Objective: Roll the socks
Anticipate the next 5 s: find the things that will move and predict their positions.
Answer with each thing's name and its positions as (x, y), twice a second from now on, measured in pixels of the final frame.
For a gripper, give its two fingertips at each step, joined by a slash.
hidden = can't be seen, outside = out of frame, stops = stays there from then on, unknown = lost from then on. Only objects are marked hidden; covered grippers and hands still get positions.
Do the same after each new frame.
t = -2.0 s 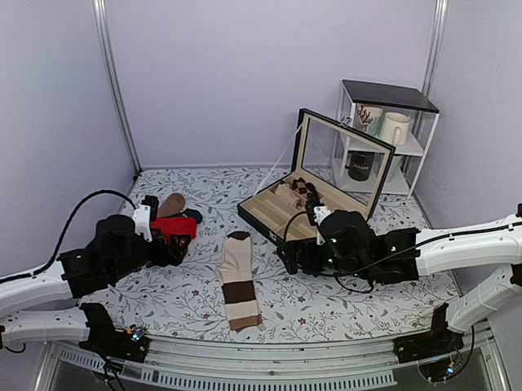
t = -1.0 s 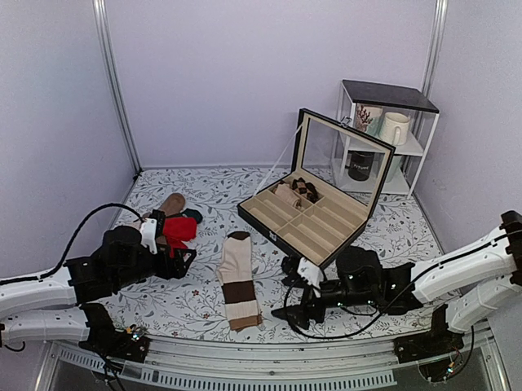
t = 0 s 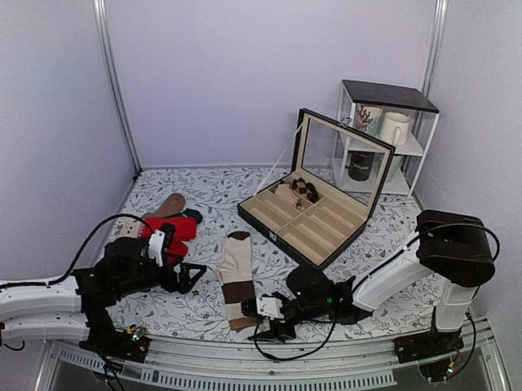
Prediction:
robot's left gripper: (184, 258)/(206, 268) (189, 259)/(209, 270) (197, 267)/(213, 282) (215, 297)/(227, 317) (228, 311)/(241, 333) (238, 323)/(245, 337) (243, 329)/(243, 329) (244, 332)/(244, 332) stops
robot's right gripper: (250, 338)/(248, 314) (251, 331)/(250, 317) (249, 322)/(249, 322) (249, 321)/(249, 321) (249, 320)/(249, 320) (250, 321)/(250, 321) (249, 323)/(251, 321) (265, 326)/(265, 313) (260, 346)/(256, 329) (259, 341)/(255, 325) (257, 343)/(253, 327)

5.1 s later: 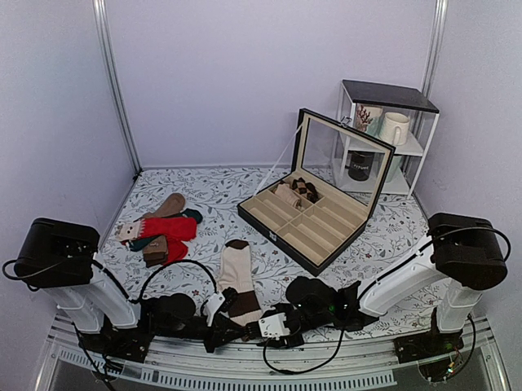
robot's left gripper: (245, 334)/(245, 334) (246, 334)/(246, 334) (223, 314)/(238, 338) (232, 312)/(246, 337) (241, 322)/(249, 343) (246, 330)/(249, 337) stops
robot's right gripper: (258, 344)/(254, 328) (254, 330)/(253, 325) (256, 323)/(256, 323) (255, 331)/(255, 331) (254, 330)/(254, 330) (254, 330)/(254, 330) (251, 329)/(254, 326) (267, 328)/(264, 309) (260, 336)/(255, 321) (259, 338)/(255, 322) (257, 334)/(255, 324)

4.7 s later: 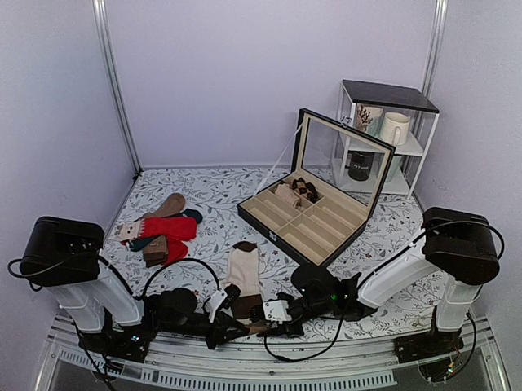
robot's left gripper: (247, 333)/(247, 333) (245, 330)/(246, 333) (231, 305)/(237, 318) (238, 322)/(244, 338) (244, 322)/(249, 338) (247, 330)/(247, 330) (249, 331)/(249, 331) (252, 332)/(252, 332) stops
robot's right gripper: (258, 335)/(254, 320) (253, 329)/(253, 327) (255, 329)/(256, 328) (254, 329)/(255, 328) (254, 329)/(254, 328) (254, 329)/(254, 328) (259, 329)/(262, 320) (275, 334)/(272, 314) (265, 340)/(262, 324) (263, 335)/(262, 321) (265, 336)/(263, 318)

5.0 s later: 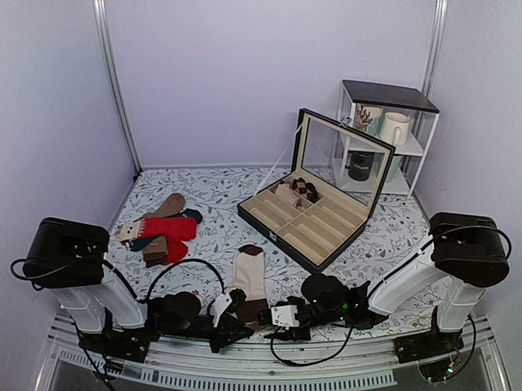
robot's left gripper: (252, 334)/(252, 334) (252, 334)/(252, 334) (252, 334)/(252, 334) (249, 333)/(249, 333) (234, 312)/(242, 328) (236, 319)/(242, 336) (244, 328)/(247, 341) (246, 336)/(246, 336) stops
robot's right gripper: (265, 336)/(263, 318) (262, 332)/(260, 314) (263, 337)/(261, 325) (258, 332)/(258, 329) (261, 333)/(261, 332) (257, 334)/(257, 333) (257, 333)/(257, 332) (257, 333)/(257, 332) (277, 328)/(277, 314) (269, 341)/(265, 323) (261, 337)/(259, 324)

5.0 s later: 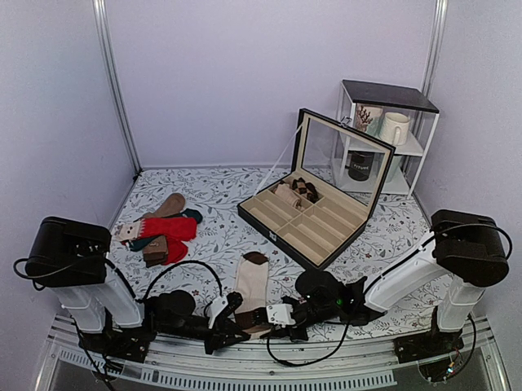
robot's left gripper: (249, 338)/(249, 338) (243, 332)/(244, 335) (236, 317)/(241, 330) (240, 330)/(244, 344) (245, 339)/(245, 339) (245, 337)/(245, 338) (246, 339)/(246, 339) (245, 339)/(245, 339) (245, 340)/(245, 340) (233, 323)/(238, 334) (229, 325)/(235, 340)
robot's right gripper: (261, 337)/(259, 326) (259, 338)/(259, 335) (260, 335)/(260, 333) (259, 332)/(260, 332) (260, 333)/(260, 332) (266, 327)/(268, 319) (260, 343)/(256, 325) (264, 342)/(261, 326) (256, 333)/(255, 330) (254, 338)/(254, 335) (255, 337)/(256, 335)

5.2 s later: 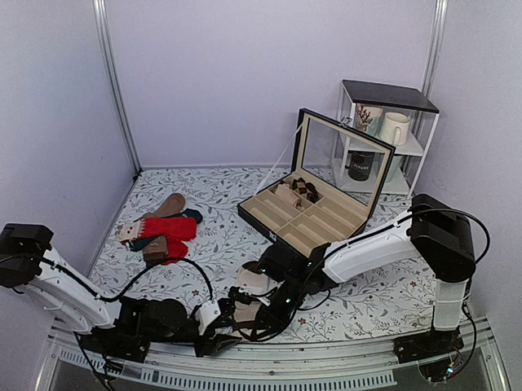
robot's left gripper: (235, 325)/(240, 340) (242, 337)/(243, 342) (243, 332)/(246, 343) (244, 334)/(246, 343) (245, 339)/(245, 339) stops
robot's right gripper: (255, 337)/(256, 336) (255, 337)/(256, 336) (256, 337)/(256, 336) (256, 338)/(256, 336) (254, 338)/(256, 334) (265, 332)/(264, 317) (266, 346)/(262, 329) (264, 347)/(260, 332) (262, 346)/(258, 328) (254, 345)/(250, 326) (253, 342)/(251, 333)

